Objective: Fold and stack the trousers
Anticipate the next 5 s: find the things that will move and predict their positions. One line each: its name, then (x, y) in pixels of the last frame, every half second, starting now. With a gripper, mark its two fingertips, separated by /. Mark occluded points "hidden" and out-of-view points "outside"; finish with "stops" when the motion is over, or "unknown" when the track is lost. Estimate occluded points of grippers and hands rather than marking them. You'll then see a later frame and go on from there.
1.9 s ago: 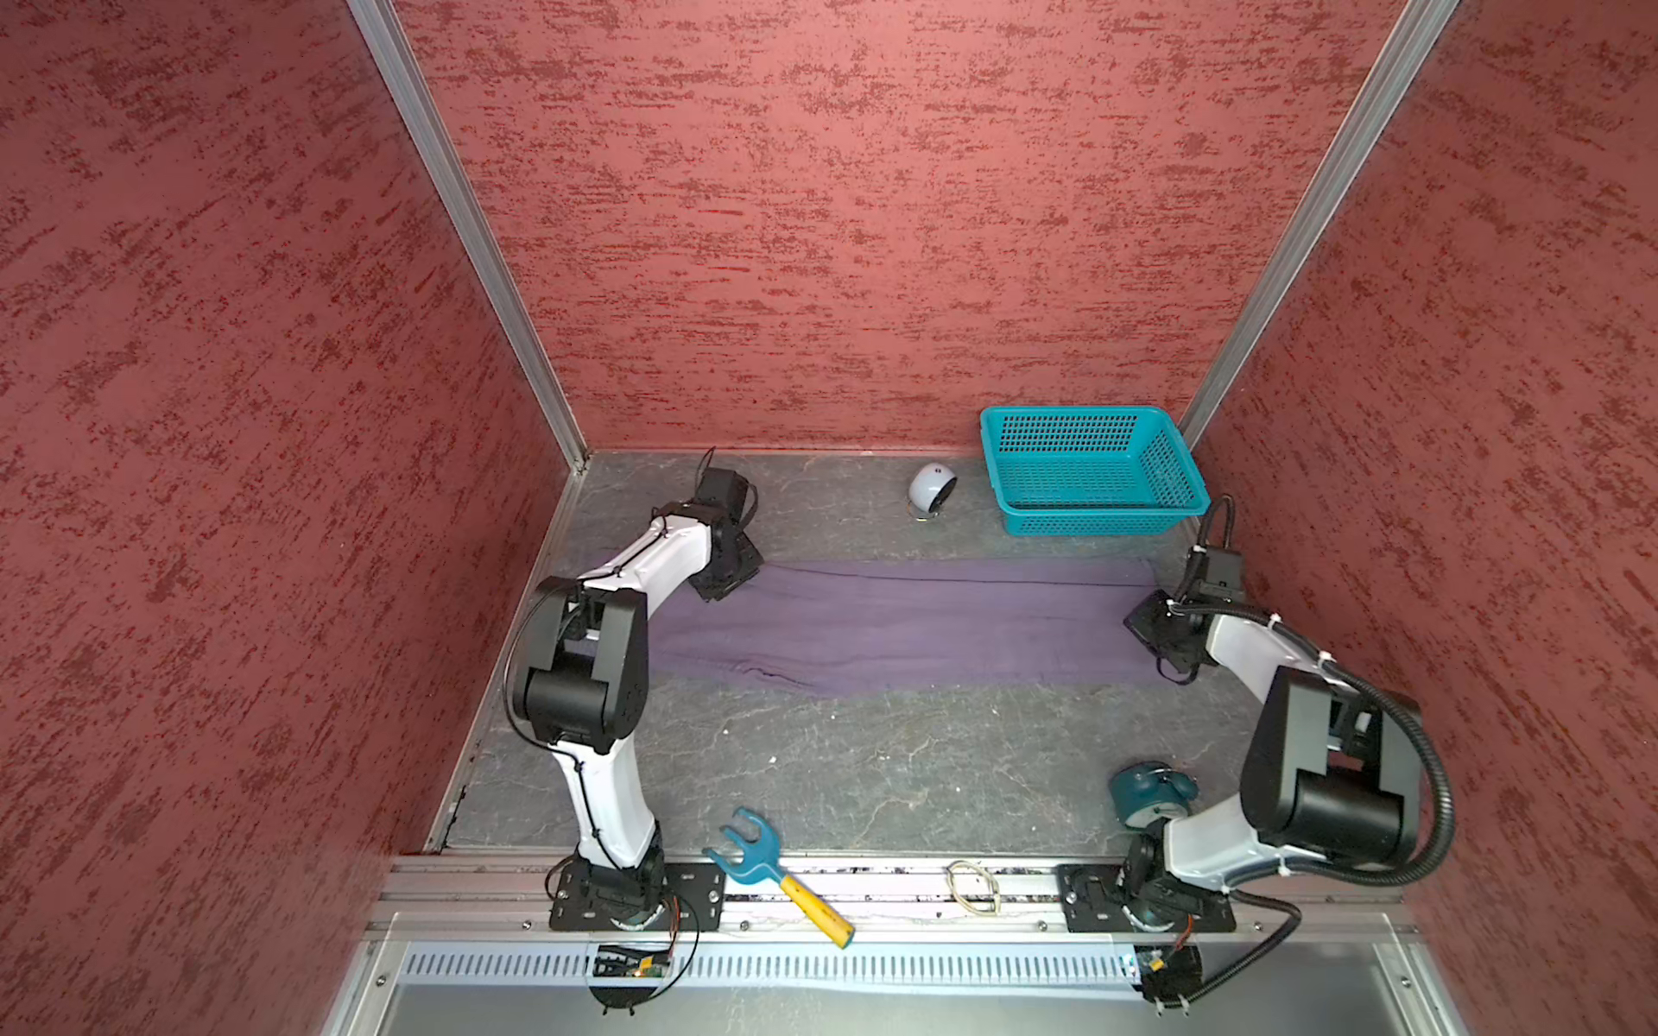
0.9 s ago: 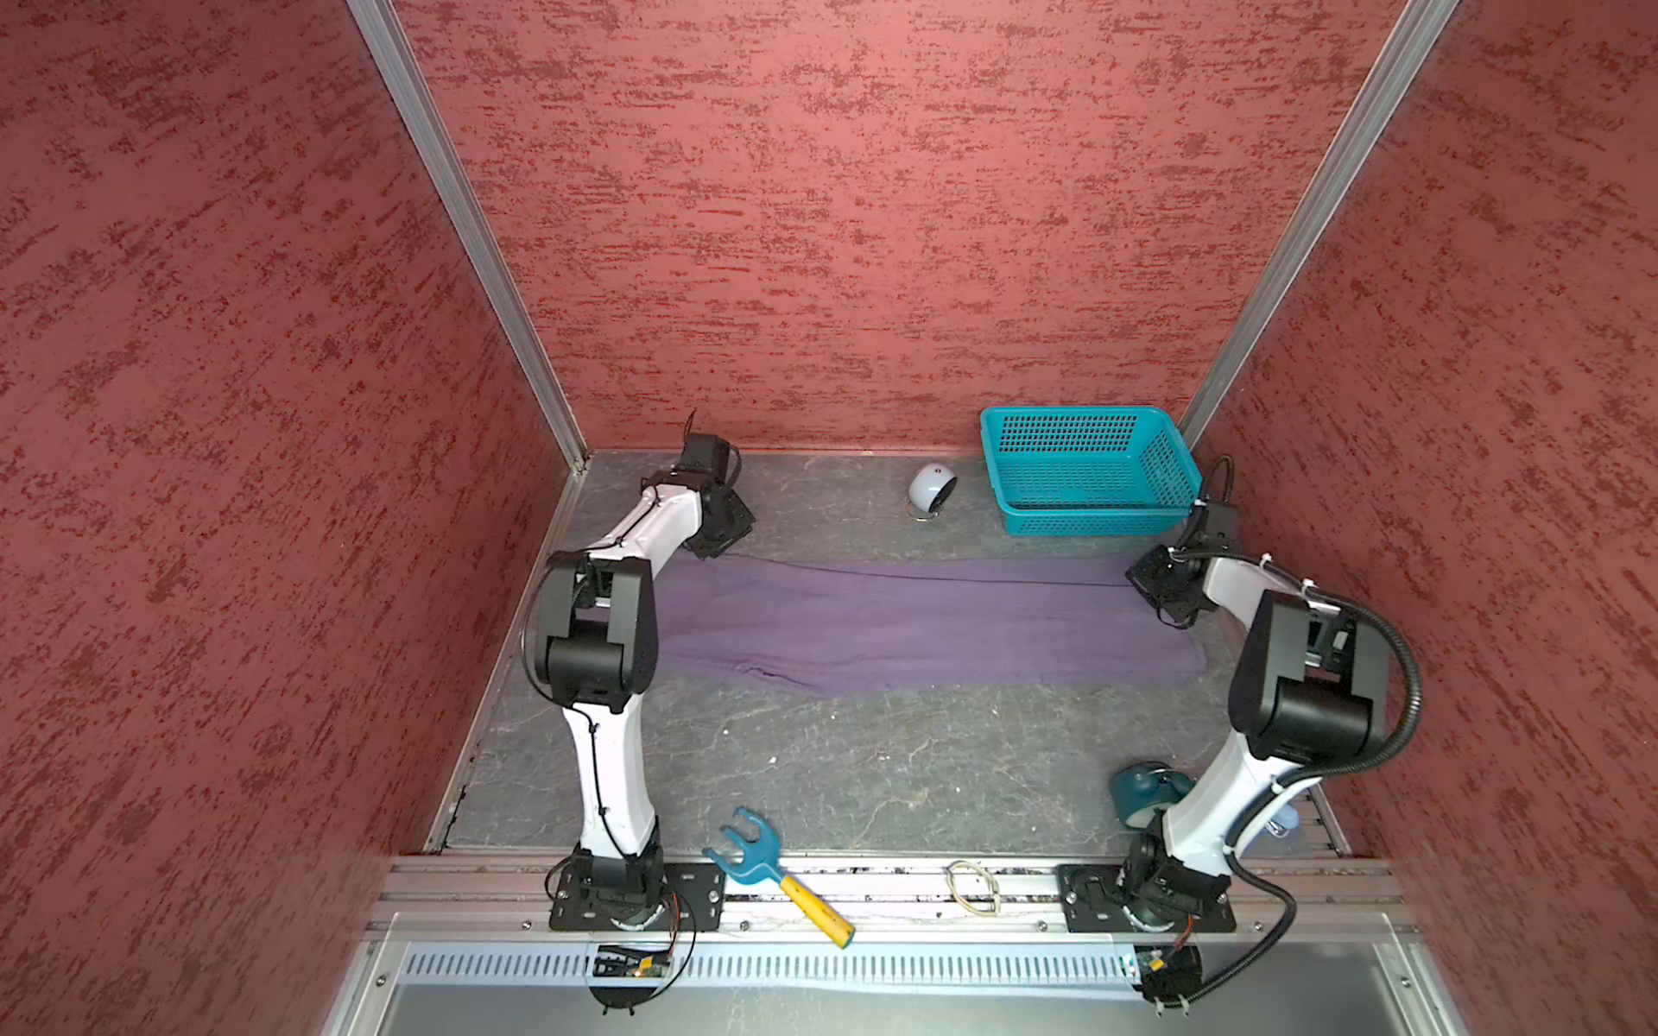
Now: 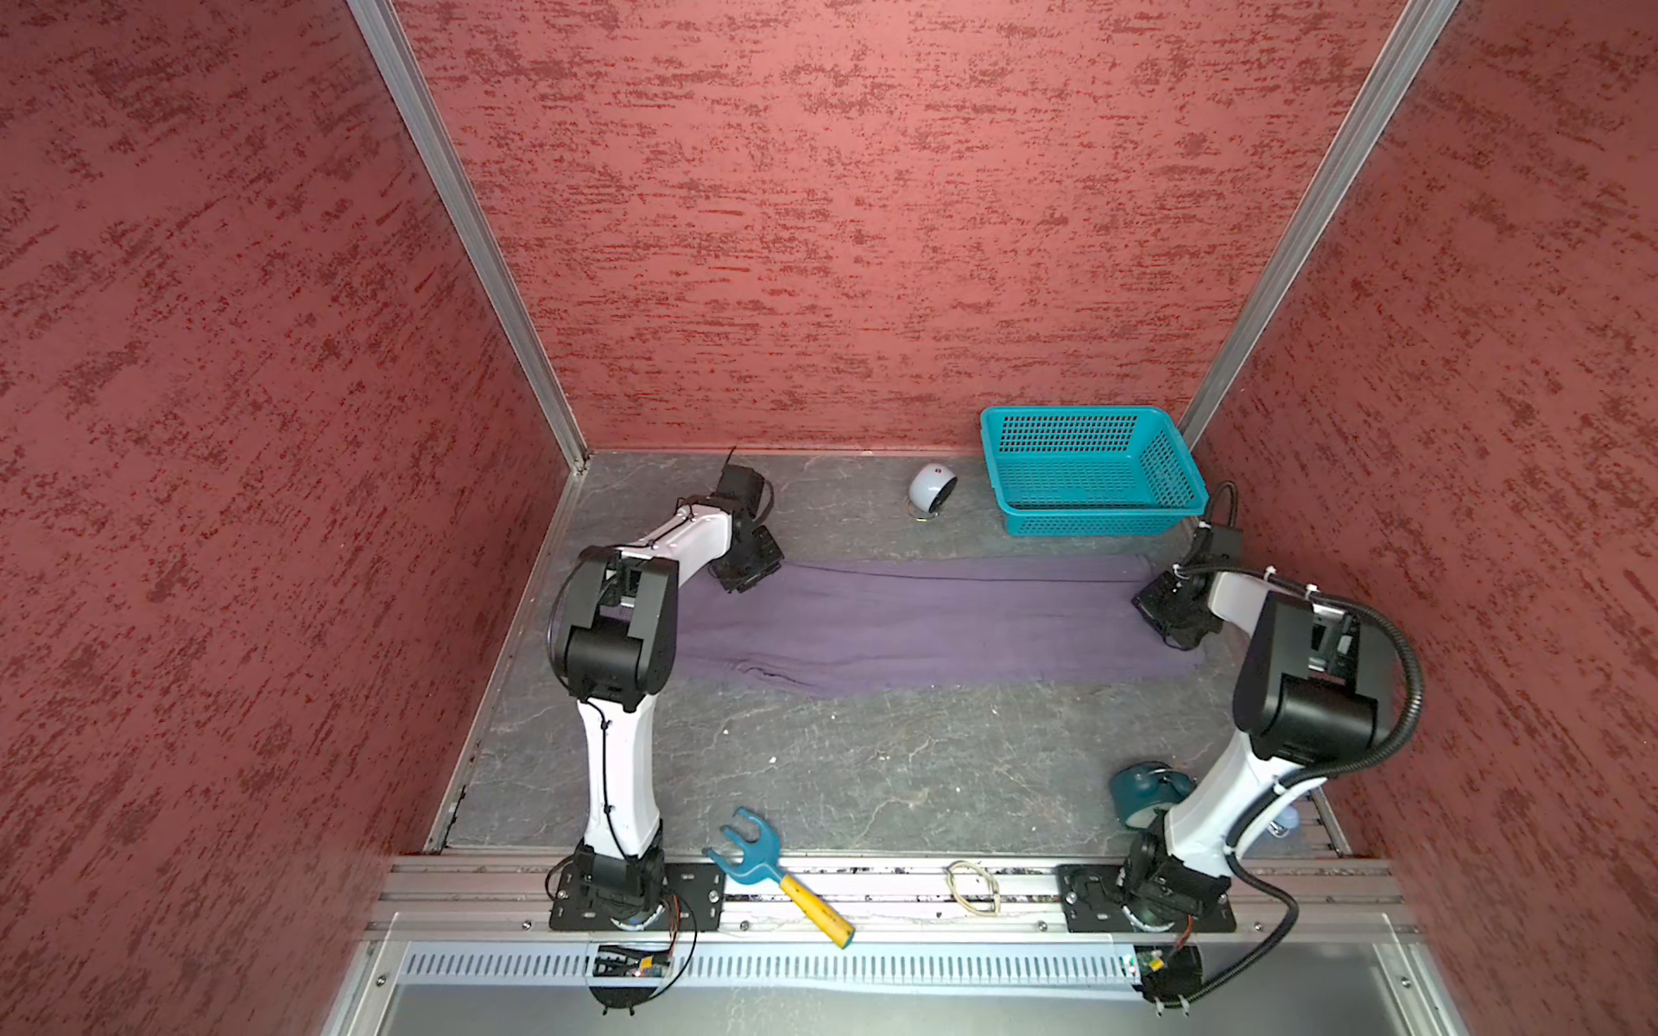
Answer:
purple trousers: (894, 624) (878, 621) (872, 620) (878, 617) (880, 612) (878, 609) (850, 617) (838, 619) (837, 621) (848, 626) (858, 632)
robot's left gripper: (756, 581)/(771, 571) (755, 526)/(770, 516) (751, 548)/(765, 538) (794, 606)/(806, 598) (797, 600)/(809, 592) (785, 598)/(796, 589) (746, 617)/(757, 607) (763, 631)/(778, 621) (797, 642)/(815, 633) (805, 652)/(823, 643) (814, 657)/(832, 649)
robot's right gripper: (1149, 617)/(1149, 618) (1163, 559)/(1163, 559) (1152, 623)/(1152, 624) (1163, 613)/(1163, 613) (1164, 562)/(1164, 562) (1165, 546)/(1166, 547) (1167, 585)/(1168, 585) (1129, 525)/(1142, 537) (1075, 547)/(1096, 563) (1113, 558)/(1113, 559) (1149, 559)/(1156, 568)

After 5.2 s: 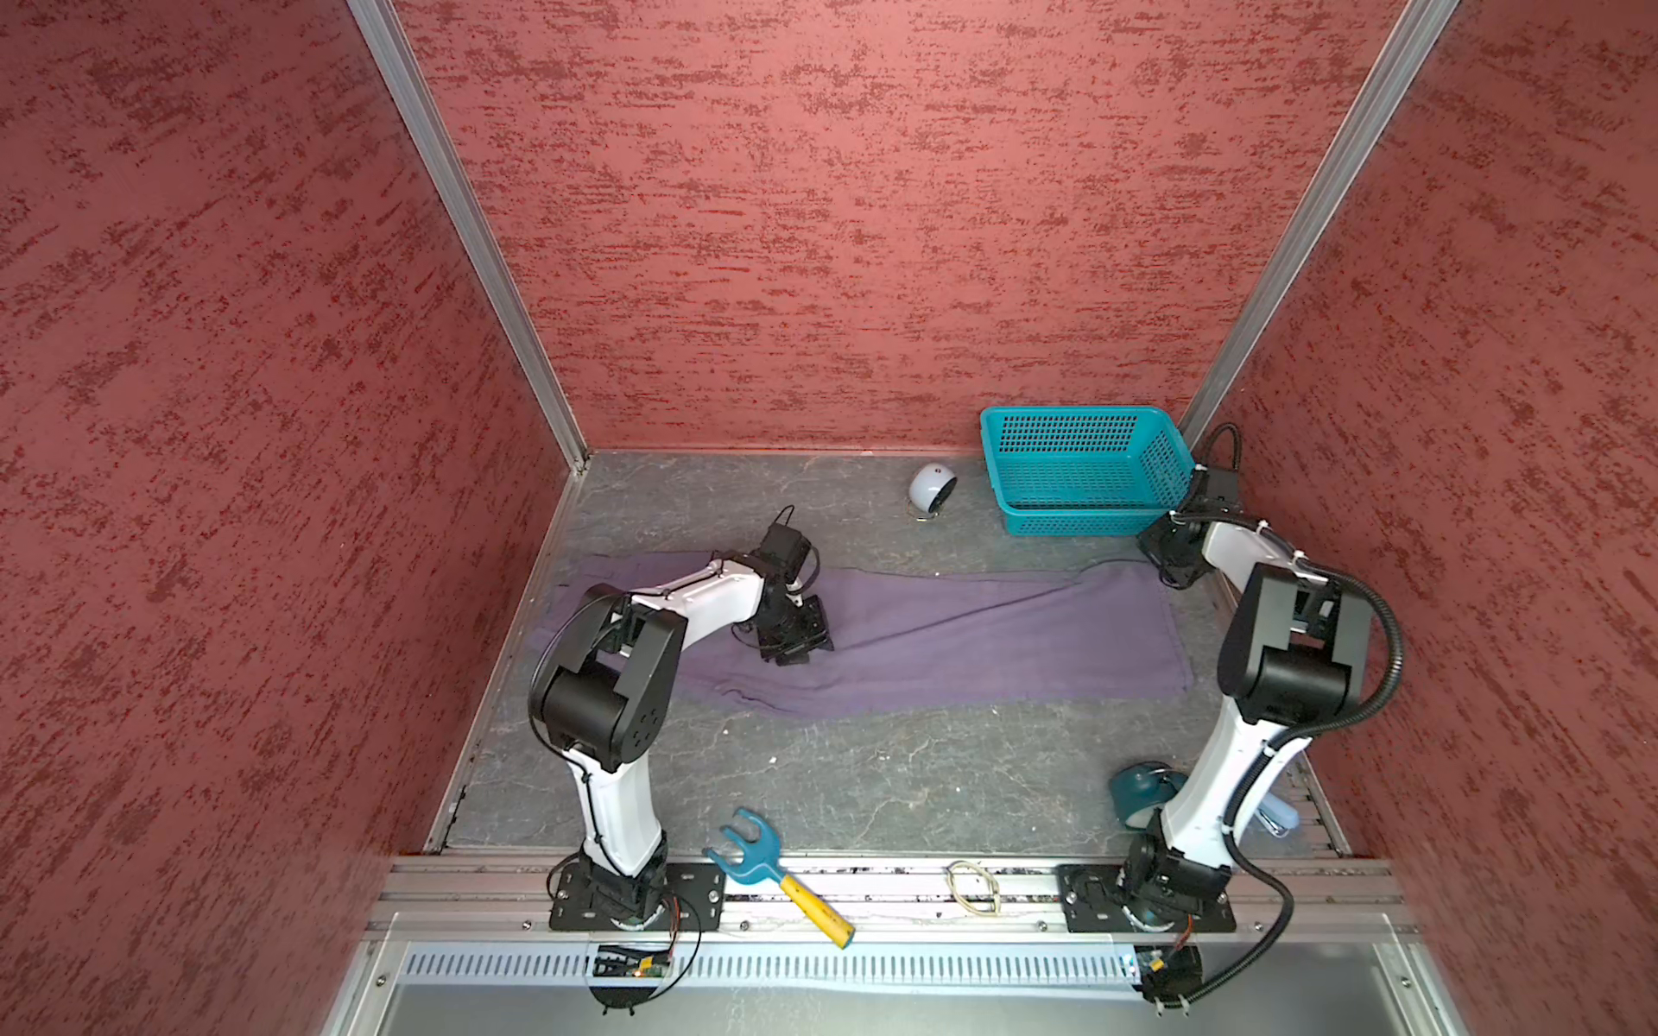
robot's left gripper: (808, 659)/(830, 648) (695, 632)/(723, 613) (560, 630)/(585, 597) (564, 540)/(593, 506) (587, 525)/(616, 506) (600, 570)/(635, 544) (603, 584)/(626, 561) (618, 574)/(618, 573) (584, 549)/(585, 549) (556, 577)/(556, 577) (543, 627)/(544, 626)
robot's right gripper: (1150, 548)/(1164, 564) (1154, 602)/(1172, 619) (1145, 622)/(1164, 638) (1139, 625)/(1157, 642) (1138, 628)/(1157, 645) (1133, 623)/(1151, 640) (1132, 618)/(1150, 635) (1130, 618)/(1148, 634) (1130, 608)/(1147, 625) stops

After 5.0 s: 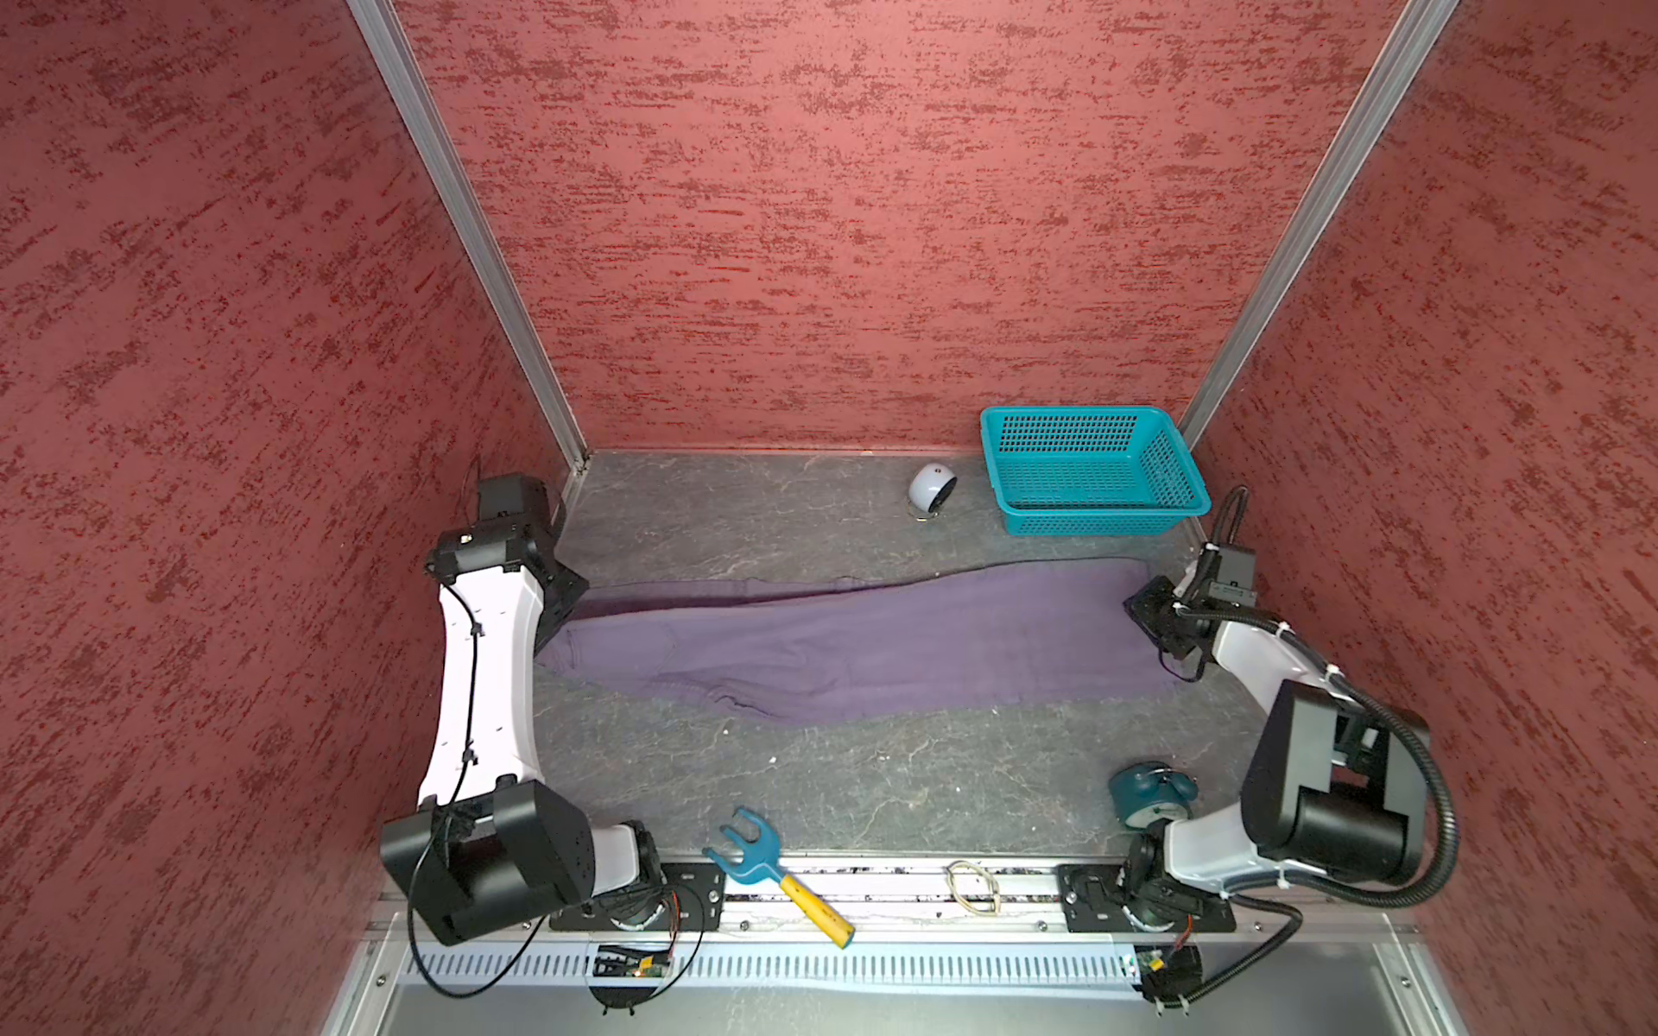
robot's left gripper: (543, 627)/(544, 626) (555, 585)/(555, 584) (546, 581)/(546, 581) (548, 577)/(549, 576) (553, 575)/(554, 574) (561, 579)/(562, 579) (526, 608)/(526, 607) (542, 622)/(542, 621) (570, 595)/(574, 592) (587, 587)/(618, 566) (620, 622)/(660, 598)
robot's right gripper: (1126, 602)/(1141, 618) (1132, 612)/(1151, 631) (1161, 626)/(1185, 645) (1156, 638)/(1167, 648) (1203, 610)/(1204, 611) (1278, 580)/(1280, 582) (1305, 607)/(1307, 609) (1274, 642)/(1275, 644) (1266, 640)/(1269, 646) (1252, 655)/(1264, 675) (1156, 617)/(1187, 636)

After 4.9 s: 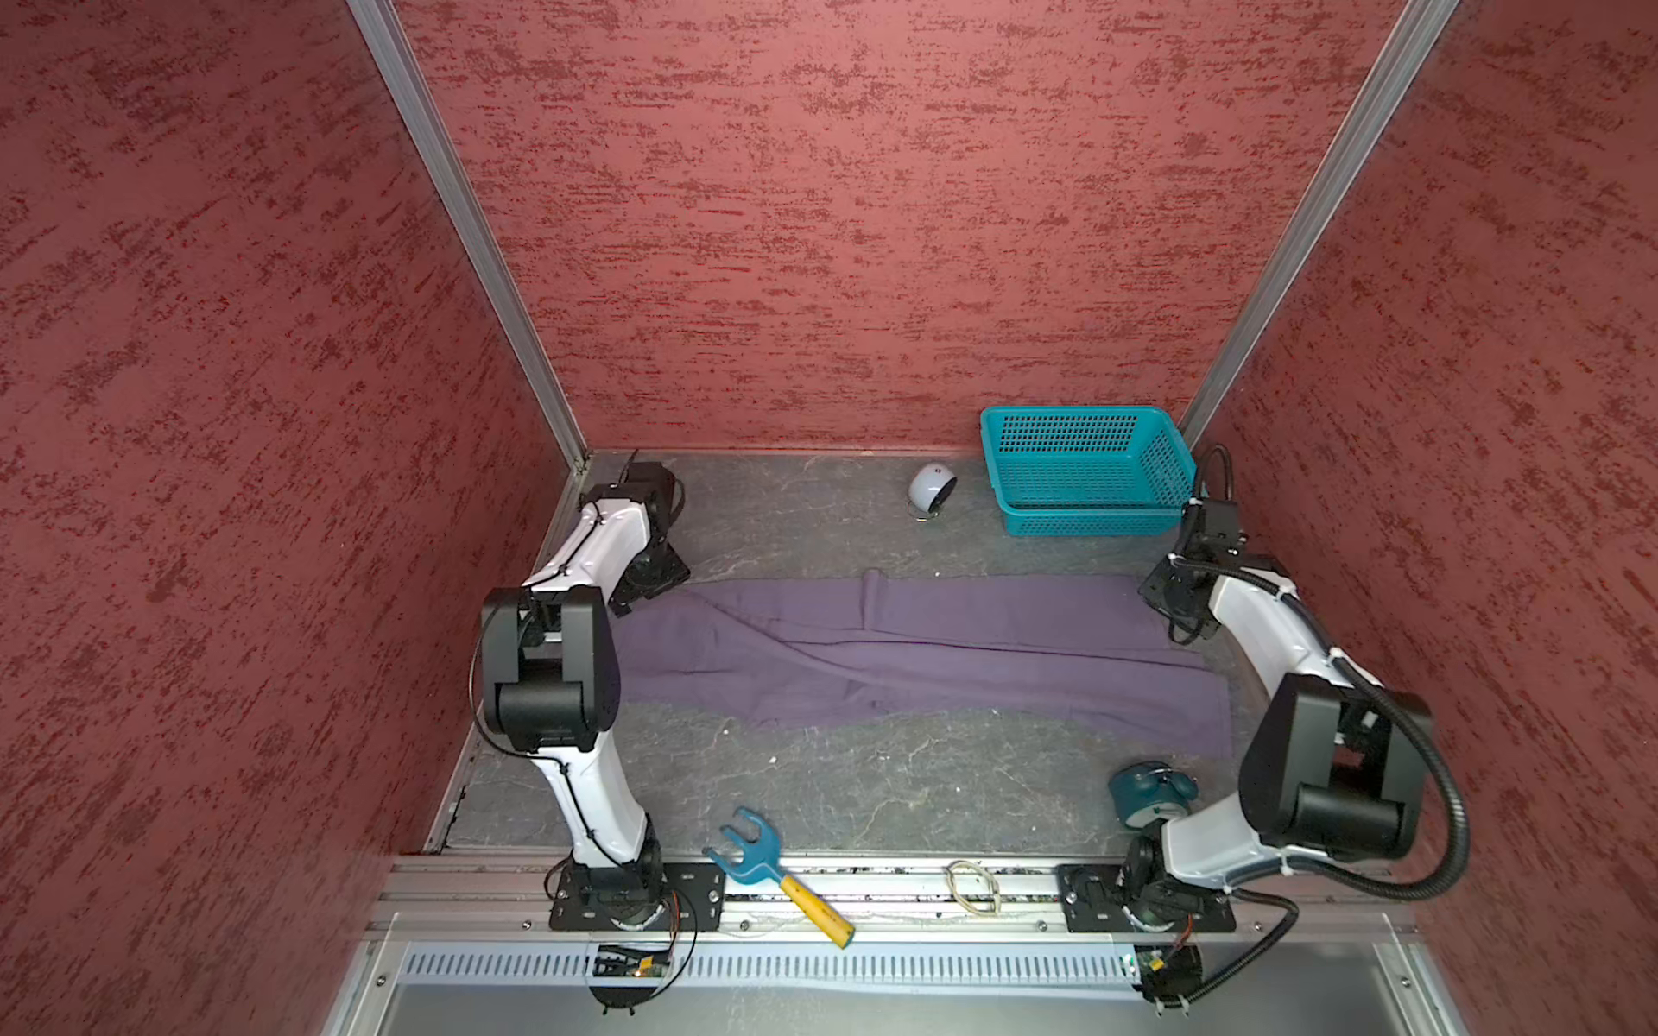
robot's left gripper: (622, 612)/(662, 589) (625, 621)/(665, 596) (637, 626)/(646, 620) (632, 627)/(646, 617) (821, 590)/(857, 585) (865, 632)/(907, 630) (863, 633)/(907, 630) (813, 579)/(845, 571) (763, 602)/(801, 592) (795, 660)/(833, 654) (790, 660)/(833, 647)
robot's right gripper: (1163, 600)/(1184, 614) (1141, 666)/(1180, 688) (1197, 602)/(1197, 603) (1182, 602)/(1203, 619) (1122, 678)/(1159, 703) (1080, 654)/(1113, 676) (1097, 630)/(1099, 631) (1106, 558)/(1126, 571) (1046, 565)/(1053, 567) (942, 641)/(942, 641) (954, 661)/(955, 661)

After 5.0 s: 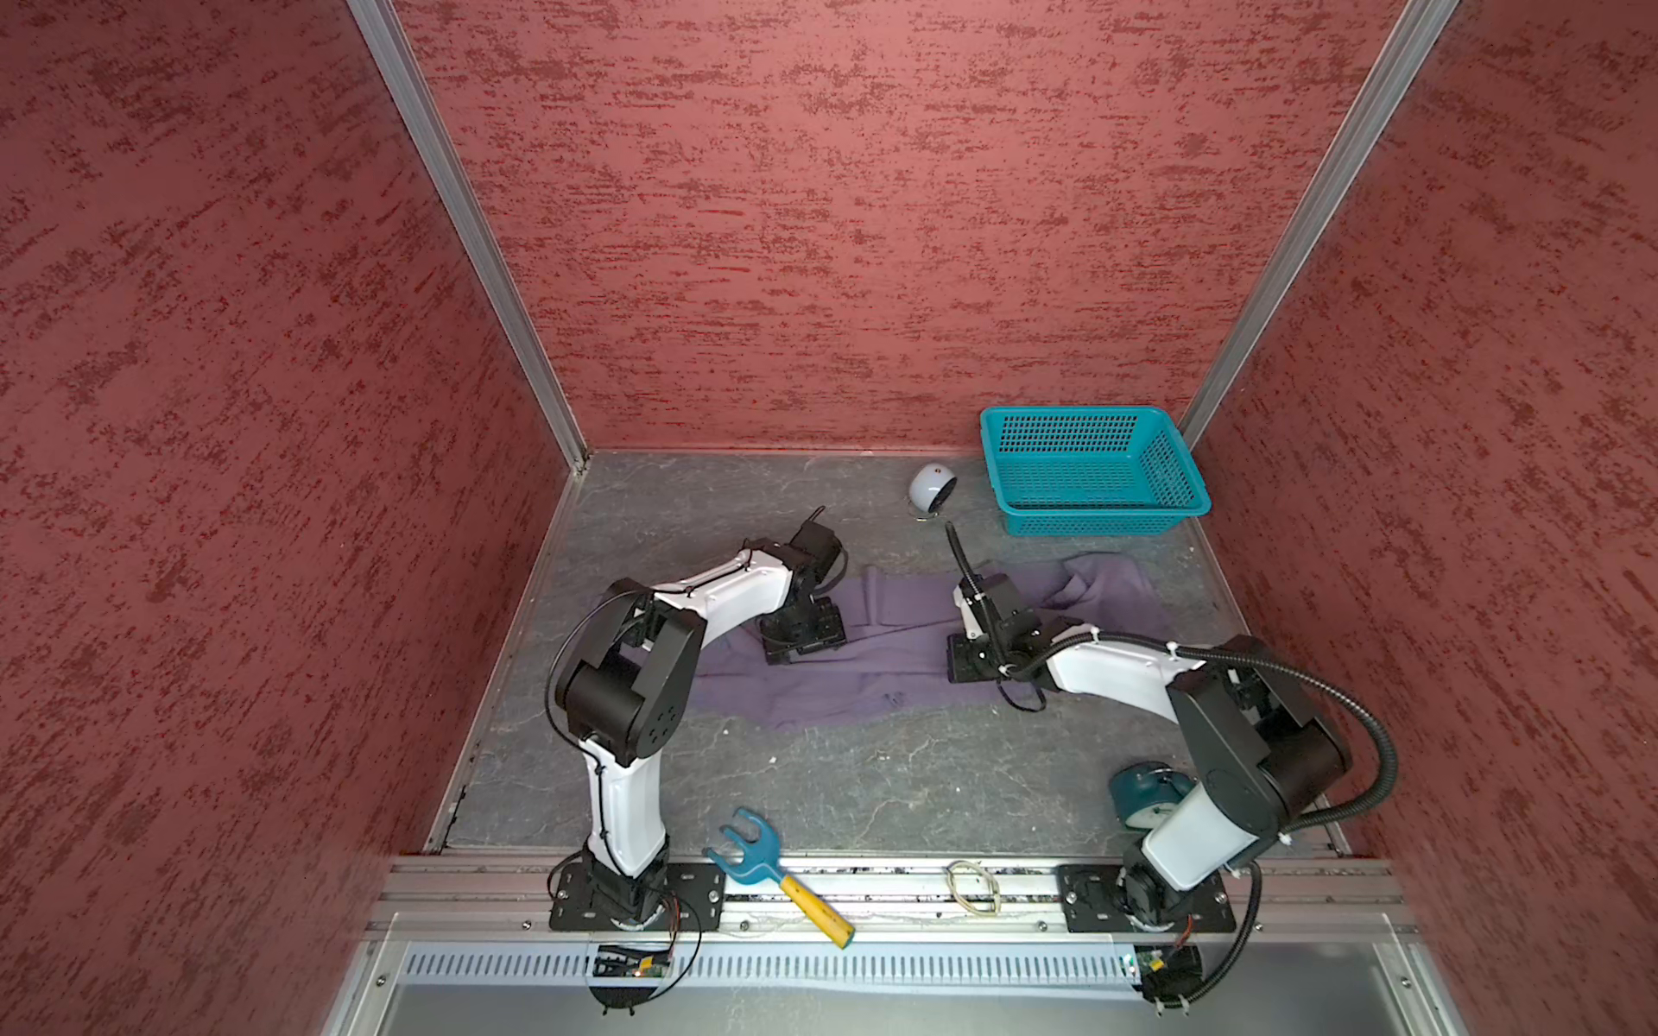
robot's left gripper: (790, 660)/(833, 647) (776, 644)/(818, 625) (792, 631)/(797, 630) (785, 599)/(786, 598) (775, 566)/(777, 564) (783, 569)/(783, 568) (771, 603)/(802, 587) (804, 584)/(835, 572) (804, 591)/(826, 585) (807, 597)/(823, 594) (815, 584)/(816, 584)
robot's right gripper: (954, 661)/(955, 661) (954, 660)/(955, 660) (954, 660)/(954, 660) (956, 658)/(967, 658) (981, 649)/(1009, 652) (1028, 655)/(1029, 656) (1047, 673)/(1055, 677) stops

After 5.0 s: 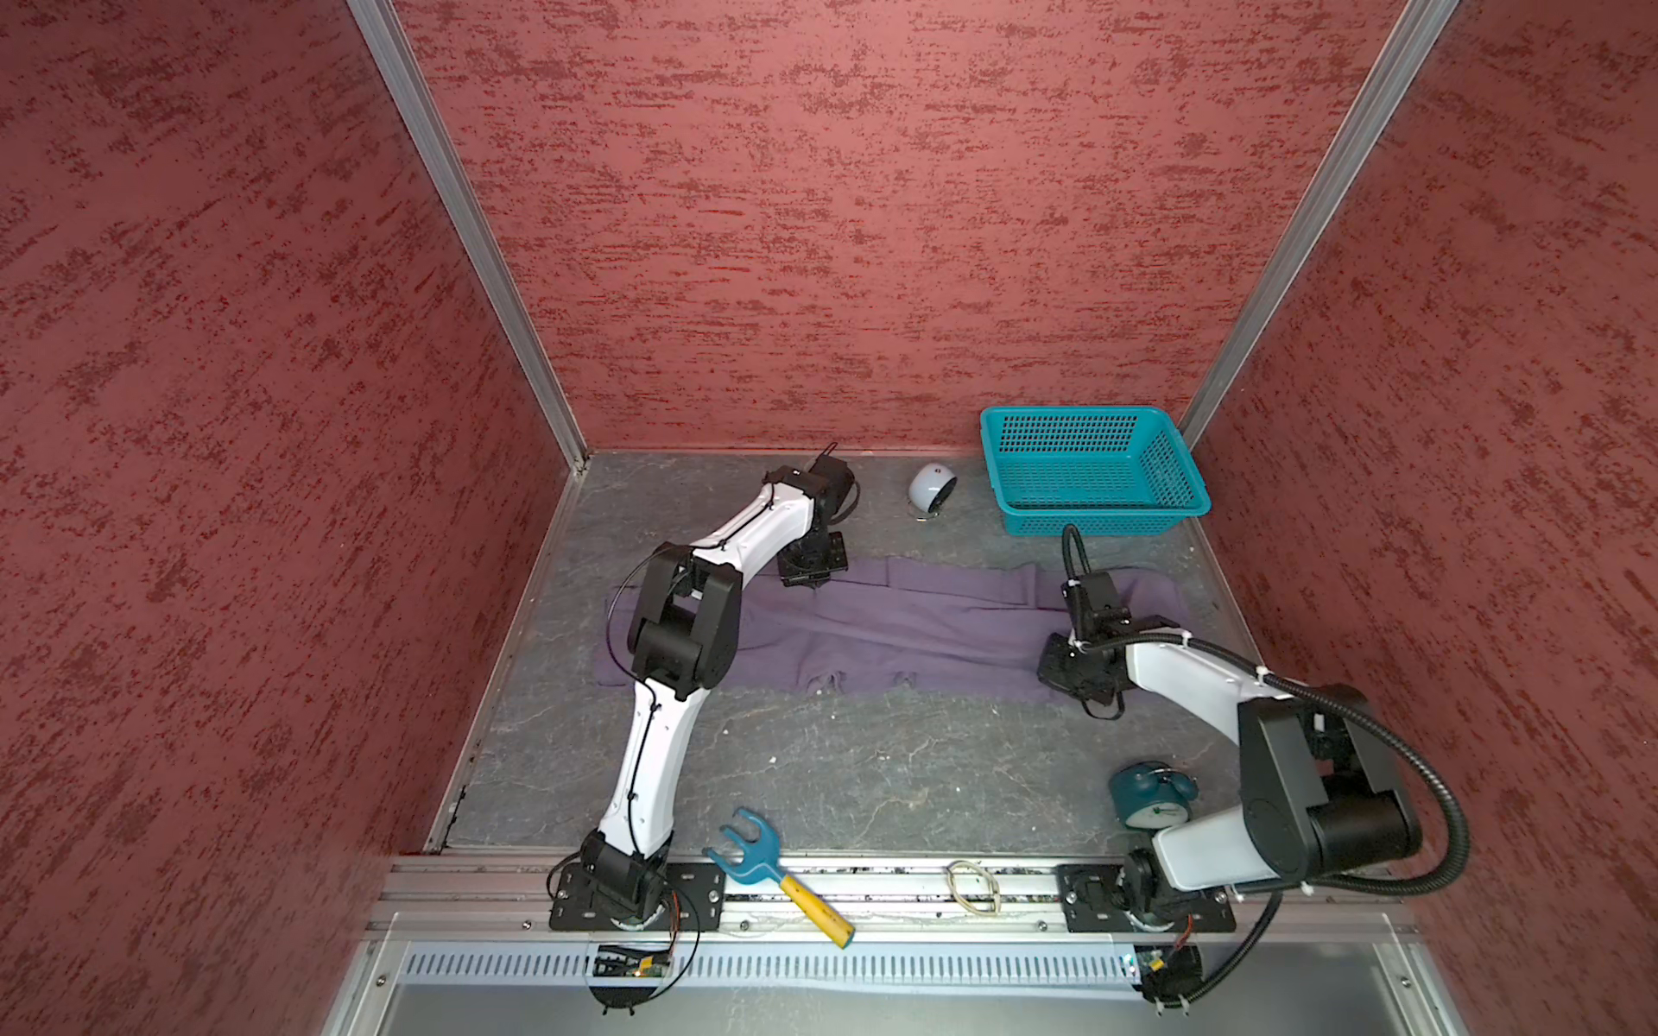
robot's left gripper: (815, 584)/(816, 584) (798, 549)/(802, 548) (723, 592)/(766, 576) (644, 700)/(687, 668) (622, 680)/(628, 673) (624, 679)/(630, 672) (630, 676)/(637, 669) (618, 682)/(624, 674) (584, 698)/(597, 677) (641, 609)/(674, 578) (854, 602)/(886, 590)
robot's right gripper: (1052, 679)/(1059, 682) (1054, 680)/(1058, 682) (1075, 628)/(1108, 646) (1168, 643)/(1202, 677) (1156, 644)/(1156, 645) (1194, 569)/(1195, 570) (1210, 530)/(1211, 530) (1202, 599)/(1203, 600) (1190, 678)/(1217, 714) (1131, 662)/(1171, 698) (1162, 663)/(1162, 663)

